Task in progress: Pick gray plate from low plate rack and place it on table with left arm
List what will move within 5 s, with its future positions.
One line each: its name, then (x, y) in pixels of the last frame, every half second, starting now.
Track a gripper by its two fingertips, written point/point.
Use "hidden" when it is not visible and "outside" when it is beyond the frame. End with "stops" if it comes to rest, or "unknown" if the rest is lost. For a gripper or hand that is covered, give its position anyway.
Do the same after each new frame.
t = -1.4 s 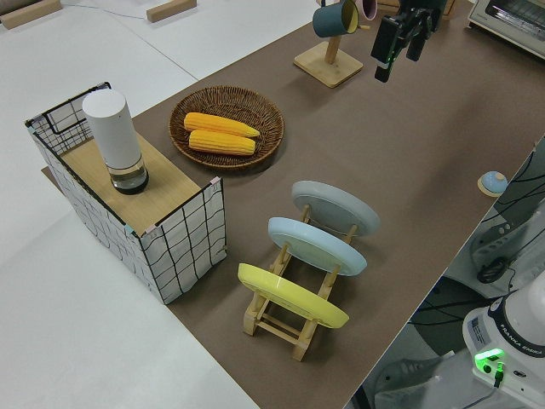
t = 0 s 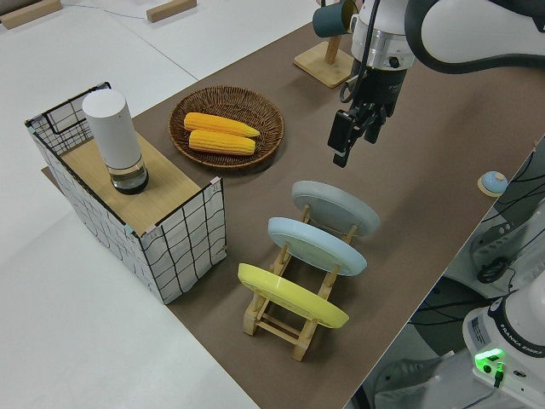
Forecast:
gray plate: (336, 209) (336, 209) (336, 209) (336, 208) (336, 206) (337, 205) (337, 204) (340, 193) (354, 172) (375, 147) (396, 124)
robot's left gripper: (368, 143)/(340, 164) (354, 170)/(328, 193) (348, 177)/(321, 199) (341, 187)/(315, 209) (334, 196)/(315, 213) (325, 204)/(322, 206) (325, 202)/(322, 204) (326, 196)/(323, 198) (338, 163)/(335, 165) (358, 138)/(355, 140) (382, 118)/(380, 121)

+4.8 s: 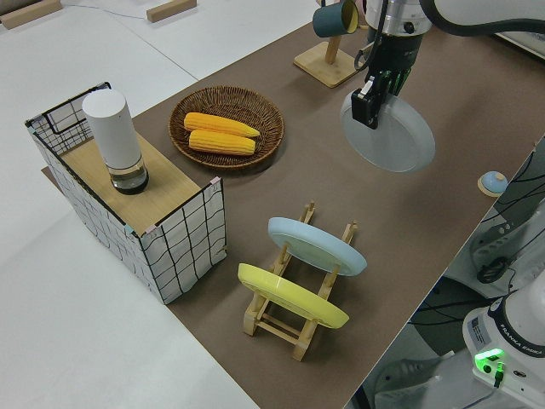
gray plate: (387, 131) (408, 112) (419, 111) (418, 122) (407, 135) (397, 146) (392, 152) (388, 157) (384, 163) (379, 168) (376, 170)
robot's left gripper: (373, 127)/(370, 130) (393, 109)/(390, 112) (406, 104)/(404, 107) (403, 122)/(401, 125) (392, 135)/(390, 138) (382, 145)/(380, 148) (379, 152)/(377, 155) (378, 153)/(375, 156) (385, 138)/(365, 163) (375, 120)/(352, 145) (371, 95)/(345, 118)

